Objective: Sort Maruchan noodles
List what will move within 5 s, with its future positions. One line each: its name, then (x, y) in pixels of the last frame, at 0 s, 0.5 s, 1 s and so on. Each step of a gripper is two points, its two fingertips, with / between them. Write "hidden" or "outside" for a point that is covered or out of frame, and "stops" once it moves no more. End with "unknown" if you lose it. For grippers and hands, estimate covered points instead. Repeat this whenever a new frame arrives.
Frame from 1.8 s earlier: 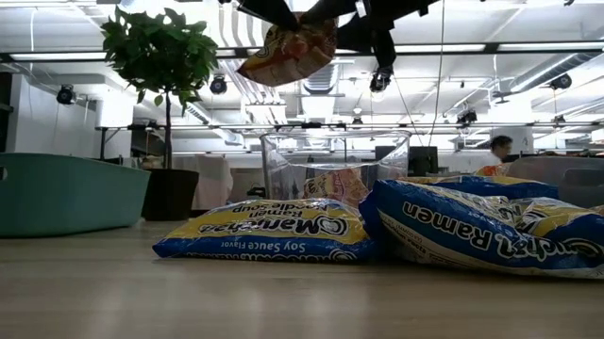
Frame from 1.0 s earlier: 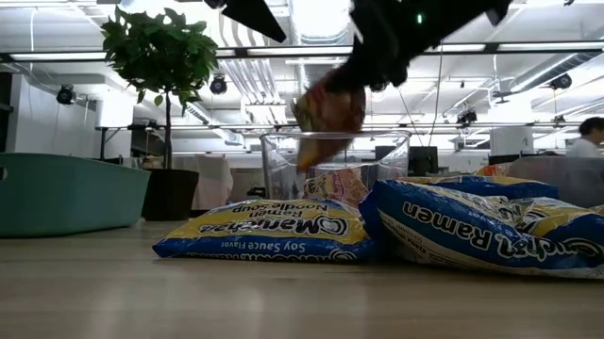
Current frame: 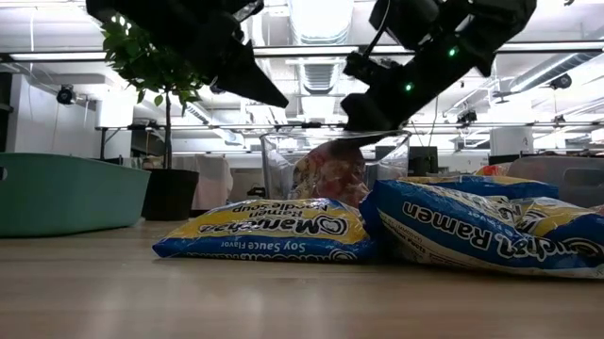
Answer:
red and orange ramen packet: (329, 175) (341, 173) (345, 181) (350, 189) (347, 192) stops
robot's left gripper: (285, 107)/(286, 107) (275, 93)/(275, 93) (266, 88)/(266, 88) (263, 81)/(262, 81) (237, 34)/(237, 33) (224, 28)/(223, 27) stops
robot's right gripper: (331, 148)/(339, 145) (341, 118)/(346, 117) (335, 123)/(337, 123) (335, 167)/(335, 167) (324, 195)/(324, 195) (345, 175)/(345, 175) (344, 176)/(344, 176) (320, 182)/(320, 182) (324, 186)/(324, 186) (349, 194)/(349, 194) (342, 153)/(342, 153)

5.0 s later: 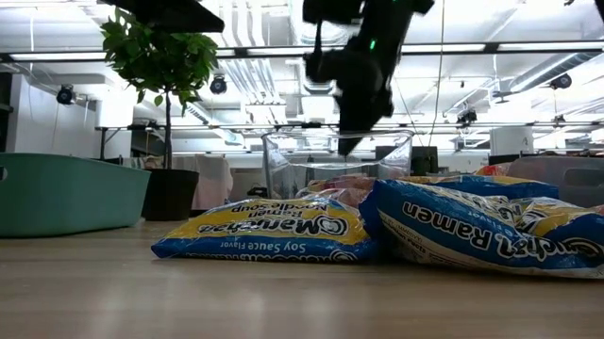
blue and yellow ramen packet: (477, 196) (477, 196) (477, 196) (477, 196) (467, 189) (484, 174) (503, 172) (510, 183) stops
robot's left gripper: (225, 31)/(224, 29) (226, 28)/(226, 25) (225, 22)/(225, 19) (225, 22)/(225, 19) (225, 21)/(225, 18) outside outside outside outside stops
robot's right gripper: (342, 153)/(342, 153) (395, 81)/(397, 85) (472, 117)/(469, 130) (449, 180)/(450, 173) (438, 200)/(441, 192) (457, 149)/(457, 149) outside (425, 4)/(425, 4) (418, 1)/(415, 14) outside/(463, 53) (549, 141)/(509, 143)

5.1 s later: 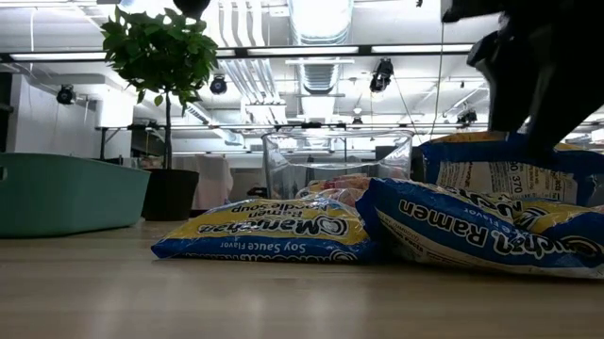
blue and yellow ramen packet: (510, 183) (512, 186) (509, 132) (521, 149) (534, 183) (534, 183) (534, 183) (534, 183) (533, 182) (529, 158) (496, 65)
robot's right gripper: (531, 155)/(498, 151) (482, 187)/(474, 181) (494, 119)/(494, 119) outside (473, 20)/(473, 20) (484, 45)/(484, 45) (528, 39)/(492, 65) (600, 145)/(520, 139) (516, 209)/(478, 189) (490, 201)/(488, 200) (501, 45)/(500, 46)

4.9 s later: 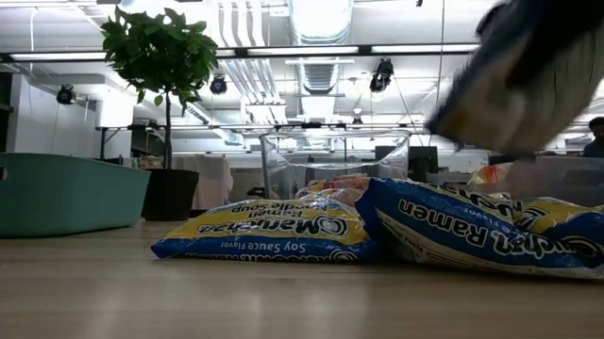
blue and yellow ramen packet: (522, 73) (391, 33) (269, 9) (183, 55) (135, 91) hidden hidden hidden hidden hidden hidden
robot's left gripper: outside outside outside outside outside outside outside outside (133, 56)/(133, 53) (54, 143)/(53, 144) (34, 118)/(31, 116)
robot's right gripper: (508, 88)/(507, 88) outside outside (186, 55)/(187, 55) (131, 95)/(134, 95) (84, 113)/(108, 116) (123, 94)/(135, 96) (215, 73)/(216, 73) (298, 48)/(299, 48) (322, 56)/(322, 57) (335, 59)/(335, 60)

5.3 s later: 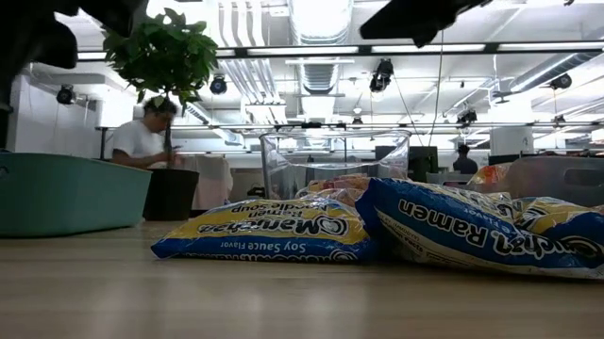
blue and yellow ramen packet: hidden hidden hidden hidden hidden hidden hidden (137, 82) (140, 103) (134, 122) (113, 148)
robot's left gripper: outside outside outside outside outside outside (132, 50)/(133, 50) (166, 71)/(166, 71) (162, 91)/(163, 92) (157, 100)/(157, 101) (121, 134)/(121, 135)
robot's right gripper: (360, 29)/(360, 31) (387, 23)/(386, 24) (383, 13)/(382, 14) outside outside outside (379, 3)/(379, 4) (385, 17)/(384, 18) (393, 34)/(392, 35) (398, 44)/(397, 46) (399, 46)/(398, 48)

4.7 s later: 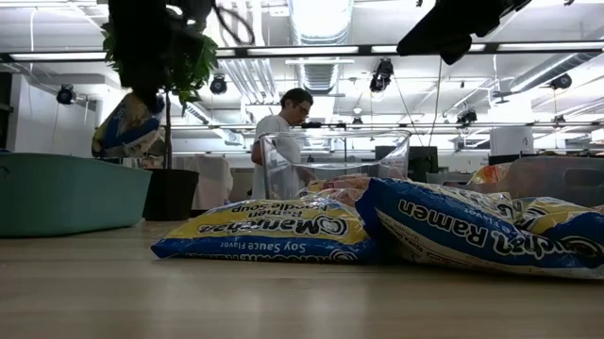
blue and yellow ramen packet: (129, 129) (102, 160) (108, 168) stops
robot's left gripper: (151, 110)/(152, 110) (114, 140)/(114, 142) (119, 153)/(121, 161) (146, 129)/(151, 143) (242, 57)/(238, 58) (237, 78)/(234, 78) (228, 71)/(228, 71) (247, 67)/(247, 67) (251, 49)/(251, 49) (249, 56)/(249, 56) (250, 56)/(250, 56)
robot's right gripper: (399, 46)/(398, 47) (399, 46)/(398, 47) (395, 40)/(395, 41) (395, 40)/(395, 41) (395, 40)/(394, 41) outside (404, 65)/(404, 67) (432, 100)/(434, 104) (424, 150)/(425, 150) (403, 201)/(408, 193) (405, 194)/(405, 194)

